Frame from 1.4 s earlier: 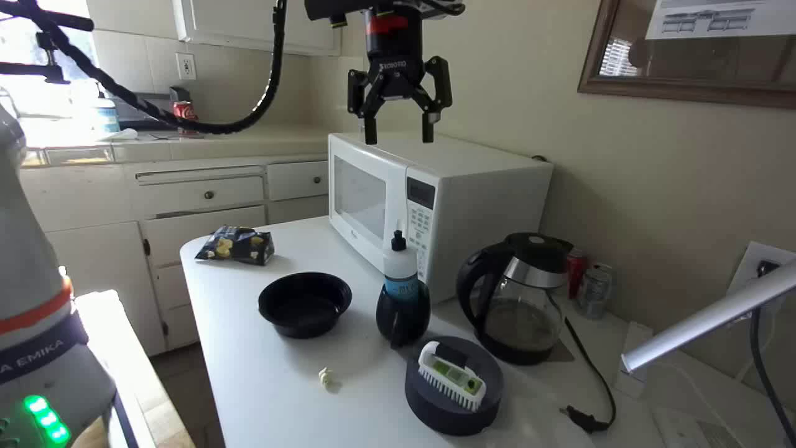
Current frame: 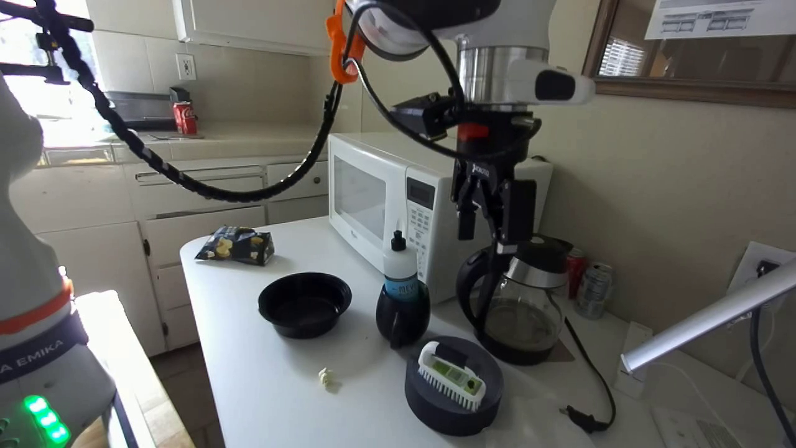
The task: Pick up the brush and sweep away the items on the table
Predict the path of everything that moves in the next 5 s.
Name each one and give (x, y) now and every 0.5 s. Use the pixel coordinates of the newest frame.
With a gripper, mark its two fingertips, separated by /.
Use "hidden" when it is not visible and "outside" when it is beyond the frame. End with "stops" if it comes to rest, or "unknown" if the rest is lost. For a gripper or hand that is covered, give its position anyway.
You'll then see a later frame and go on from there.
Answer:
white and green scrub brush: (451, 376) (451, 376) (451, 376) (451, 376) (451, 376) (451, 376) (453, 377) (459, 379) (447, 413) hidden hidden
gripper: (501, 268)/(467, 239) (472, 312)/(445, 277) (446, 315)/(440, 274) (458, 356)/(472, 307) (449, 377)/(471, 334) (442, 375)/(458, 347) (442, 373)/(453, 356) (452, 372)/(458, 361) (443, 391)/(443, 377) outside outside

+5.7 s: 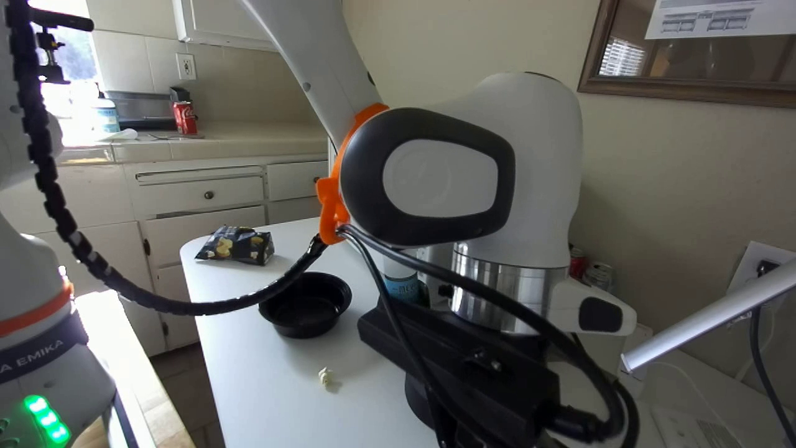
white and green scrub brush: hidden hidden hidden hidden hidden hidden hidden hidden (400, 421) (424, 418) (448, 416)
gripper: outside outside outside outside outside outside outside outside (359, 447)/(346, 438) (396, 398)/(383, 388) (434, 416)/(418, 403)

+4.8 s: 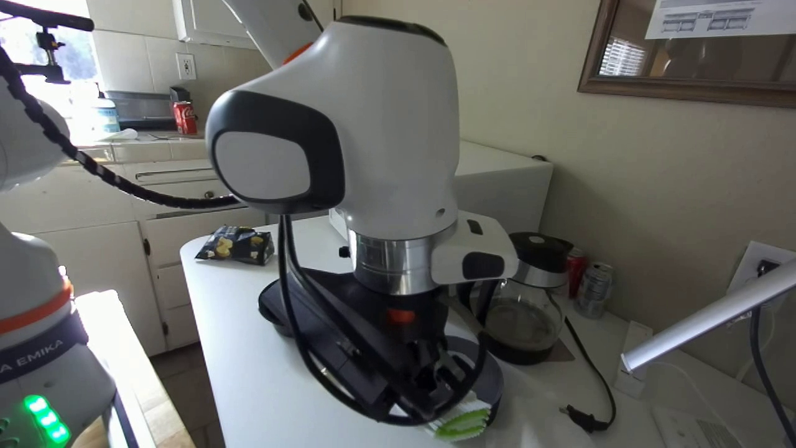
white and green scrub brush: (448, 416) hidden hidden hidden hidden hidden (410, 356) (422, 362) (440, 372) (459, 382) (452, 378)
small piece of popcorn: hidden hidden hidden hidden hidden hidden (384, 341) (396, 347) (414, 357) (433, 366) (423, 382)
gripper: (419, 407)/(405, 394) (444, 419)/(427, 406) outside/(454, 447) outside (478, 438)/(463, 426) (427, 394)/(414, 382) (394, 354)/(383, 342) (399, 343)/(390, 331) (433, 365)/(408, 330) (448, 374)/(413, 322) (439, 369)/(407, 316)

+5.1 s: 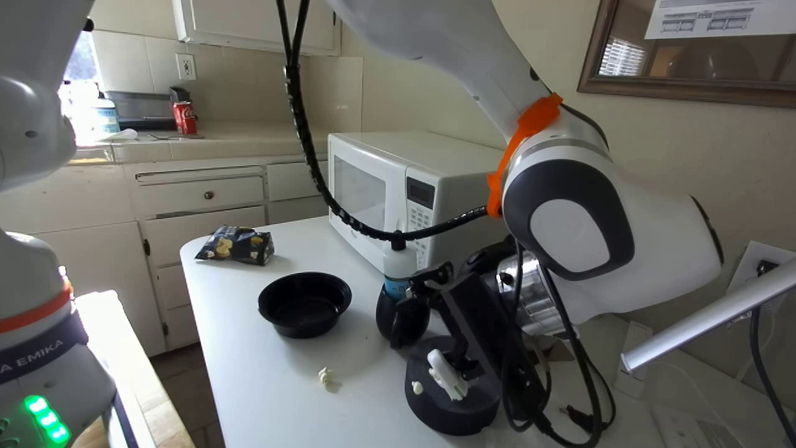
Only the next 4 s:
white and green scrub brush: (446, 375) (430, 360) (464, 387) (474, 396) (472, 401) (481, 405) (490, 408) (495, 406) (495, 403)
small piece of popcorn: (417, 387) hidden hidden hidden hidden hidden (460, 404) stops
gripper: (430, 363)/(400, 309) (414, 349)/(388, 296) (448, 376)/(417, 323) (461, 383)/(429, 331) (467, 381)/(423, 339) (489, 385)/(439, 349) (502, 396)/(449, 362) (515, 386)/(458, 354) (512, 360)/(450, 331)

